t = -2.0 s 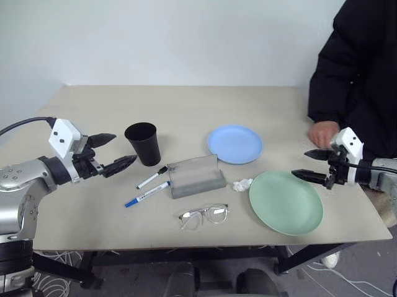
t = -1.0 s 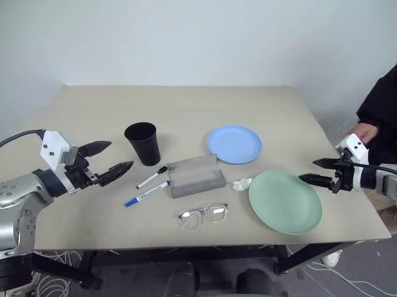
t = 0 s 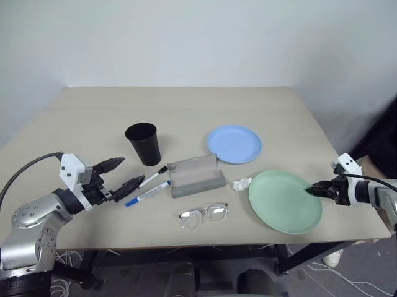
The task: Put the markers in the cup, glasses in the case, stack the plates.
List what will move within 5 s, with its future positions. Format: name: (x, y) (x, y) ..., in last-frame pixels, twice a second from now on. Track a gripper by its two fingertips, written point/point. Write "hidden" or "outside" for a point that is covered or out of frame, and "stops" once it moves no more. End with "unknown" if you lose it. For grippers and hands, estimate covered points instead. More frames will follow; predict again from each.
green plate: (285, 202) (281, 185) (259, 142) (235, 138) (230, 139) (226, 140) (222, 140) (219, 140) stops
crumpled white tissue: (242, 184) (241, 184) (239, 183) (238, 182) (236, 182) (233, 181) (230, 176) (228, 153) (226, 130) (221, 123) (212, 142)
clear-framed glasses: (203, 215) (202, 215) (201, 215) (201, 215) (198, 214) (196, 213) (194, 213) stops
grey glasses case: (196, 176) (195, 176) (193, 176) (192, 176) (189, 176) (187, 176) (184, 176) stops
blue-capped marker: (148, 194) (147, 194) (144, 194) (143, 195) (141, 195) (139, 195) (137, 196) (135, 197) stops
black-capped marker: (153, 177) (151, 177) (149, 178) (148, 178) (146, 178) (144, 178) (141, 179) (139, 180) stops
left gripper: (125, 159)/(145, 176) (128, 159)/(148, 177) (128, 158)/(149, 176) (130, 160)/(151, 177) (132, 159)/(153, 176) (134, 158)/(155, 175) (136, 157)/(156, 174) (136, 157)/(156, 174) (136, 157)/(156, 173) (138, 157)/(159, 173) (148, 151)/(167, 170)
right gripper: (312, 185)/(305, 190) (305, 167)/(302, 169) (286, 134)/(284, 136) (260, 133)/(258, 136) (253, 147)/(248, 154) (247, 161)/(238, 172) (239, 167)/(228, 180) (233, 149)/(226, 157) (227, 131)/(223, 134) (221, 121)/(217, 124) (238, 105)/(218, 119)

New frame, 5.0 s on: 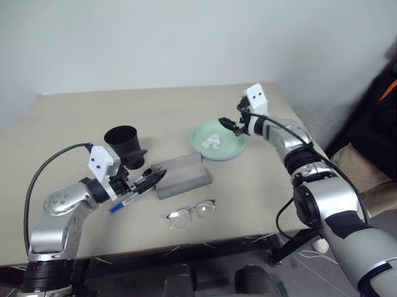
clear-framed glasses: (191, 213) (189, 213) (190, 213) (190, 213) (190, 206) (188, 189) (187, 172) (186, 170) (185, 176) (184, 179) (184, 179)
left gripper: (148, 151)/(167, 170) (174, 155)/(183, 182) (185, 178)/(193, 205) (189, 194)/(196, 215) (188, 195)/(194, 206) (187, 179)/(191, 187) (185, 163)/(188, 168) (183, 162)/(185, 167) (183, 173)/(187, 177) (187, 143)/(198, 166) (156, 156)/(166, 181)
right gripper: (238, 105)/(218, 119) (263, 112)/(254, 135) (260, 117)/(252, 141) (261, 122)/(252, 146) (261, 122)/(252, 146) (261, 120)/(252, 144) (262, 117)/(252, 142) (261, 116)/(252, 141) (261, 115)/(251, 139) (259, 115)/(249, 140) (254, 118)/(245, 142)

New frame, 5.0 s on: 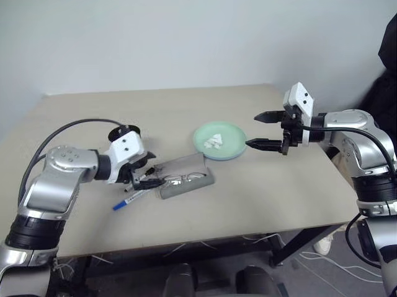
left gripper: (156, 156)/(166, 181) (150, 142)/(164, 164) (165, 141)/(172, 151) (178, 151)/(182, 159) (182, 168)/(186, 176) (167, 170)/(172, 178) (149, 178)/(154, 184) (146, 177)/(154, 190) (141, 178)/(152, 195) (143, 182)/(152, 194) (146, 186)/(150, 192)
right gripper: (254, 118)/(245, 142) (254, 120)/(245, 144) (252, 120)/(243, 143) (252, 120)/(244, 144) (253, 125)/(246, 149) (254, 131)/(249, 156) (253, 132)/(249, 157) (253, 132)/(249, 157) (253, 131)/(249, 156) stops

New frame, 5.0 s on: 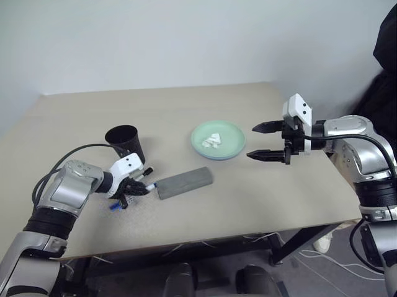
blue-capped marker: (133, 196) (141, 175) (142, 122) (115, 105) (120, 114) (125, 139) (125, 146) stops
left gripper: (146, 186)/(150, 192) (153, 164)/(156, 169) (148, 108)/(152, 112) (111, 92)/(117, 92) (115, 101)/(122, 101) (116, 100)/(140, 106) (132, 119)/(153, 131) (135, 147)/(152, 160) (133, 170)/(150, 182) (141, 163)/(154, 176) (143, 166)/(155, 178)

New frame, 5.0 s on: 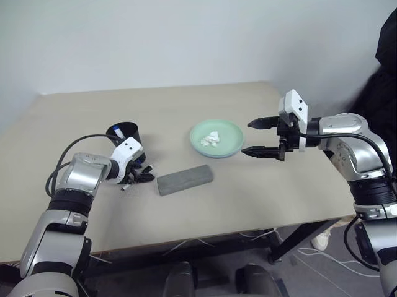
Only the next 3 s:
black-capped marker: (137, 178) (142, 182) (154, 173) (156, 146) (123, 101) (115, 106) (127, 132)
left gripper: (143, 166)/(155, 178) (150, 173)/(156, 179) (163, 163)/(166, 168) (161, 135)/(166, 139) (126, 88)/(131, 89) (115, 93)/(120, 93) (110, 98)/(129, 102)

